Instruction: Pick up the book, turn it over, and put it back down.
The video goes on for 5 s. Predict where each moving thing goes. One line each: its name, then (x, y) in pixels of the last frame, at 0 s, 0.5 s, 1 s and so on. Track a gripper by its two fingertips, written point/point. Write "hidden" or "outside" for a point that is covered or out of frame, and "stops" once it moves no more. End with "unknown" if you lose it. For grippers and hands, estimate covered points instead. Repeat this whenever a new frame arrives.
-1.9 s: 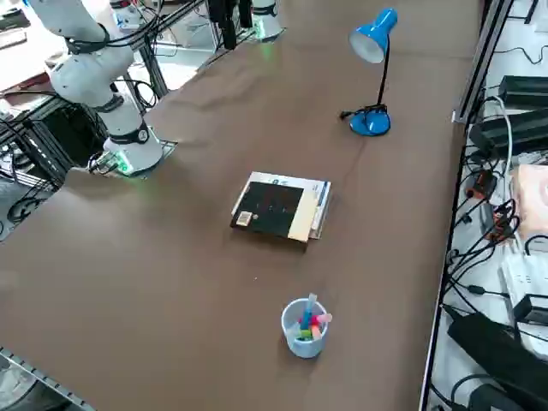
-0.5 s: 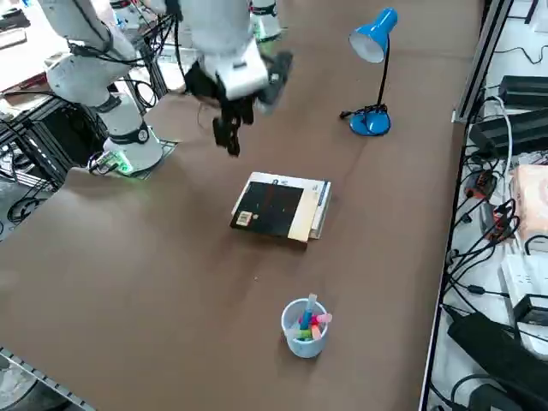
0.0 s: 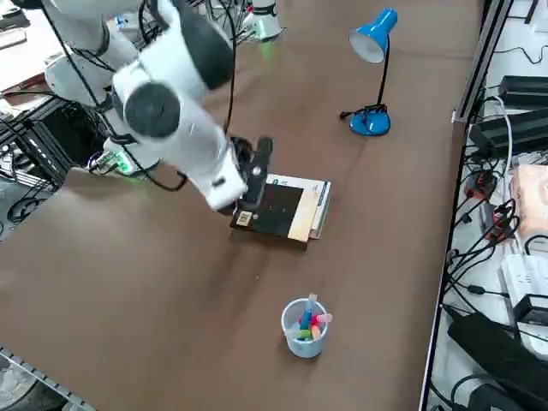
black book with cream band: (277, 210) (277, 210) (277, 210) (277, 210) (277, 210) (277, 210) (277, 209) (277, 207) (277, 205) (269, 193) (265, 176)
gripper: (240, 206)/(251, 170) (261, 220)/(269, 187) (262, 231)/(270, 201) (259, 241)/(267, 211) (259, 244)/(266, 216) (265, 238)/(270, 212) (268, 234)/(272, 213) (270, 228)/(272, 217) (270, 220)/(271, 215) (265, 213)/(265, 207) (266, 180)/(267, 174)

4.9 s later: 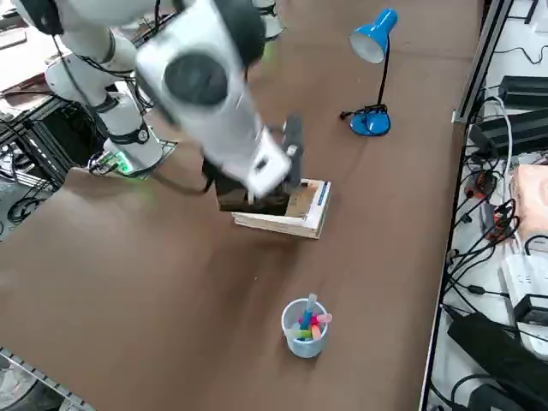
black book with cream band: (261, 182) (275, 159) (283, 152) (284, 161) (286, 169) (286, 176) (284, 182) (282, 188) (282, 192) stops
gripper: (263, 193)/(263, 186) (280, 143)/(281, 140) (294, 126)/(294, 128) (295, 140)/(296, 143) (290, 148)/(291, 151) (289, 158)/(290, 161) (286, 167)/(287, 170) (283, 172)/(284, 175) (283, 174)/(284, 177) stops

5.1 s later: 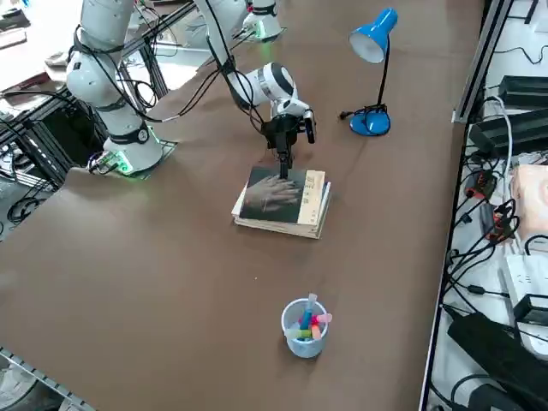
gripper: (284, 178)/(285, 181) (283, 171)/(287, 184) (285, 162)/(293, 178) (286, 164)/(298, 175) (277, 166)/(291, 173) (272, 170)/(288, 176) (274, 172)/(292, 176) (274, 172)/(293, 175) (272, 174)/(294, 177) (278, 170)/(301, 171) (287, 152)/(308, 151)

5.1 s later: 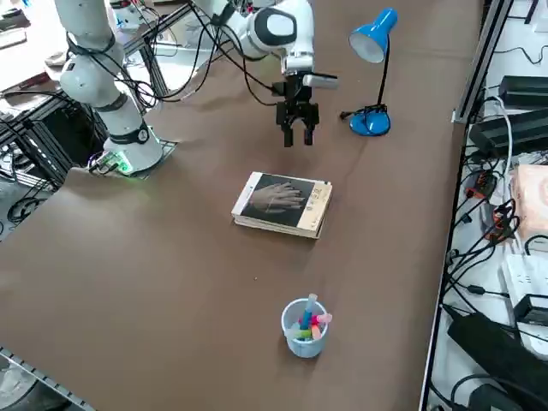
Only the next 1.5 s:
gripper: (289, 146)/(309, 145) (285, 120)/(301, 116) (279, 89)/(291, 78) (266, 61)/(279, 43)

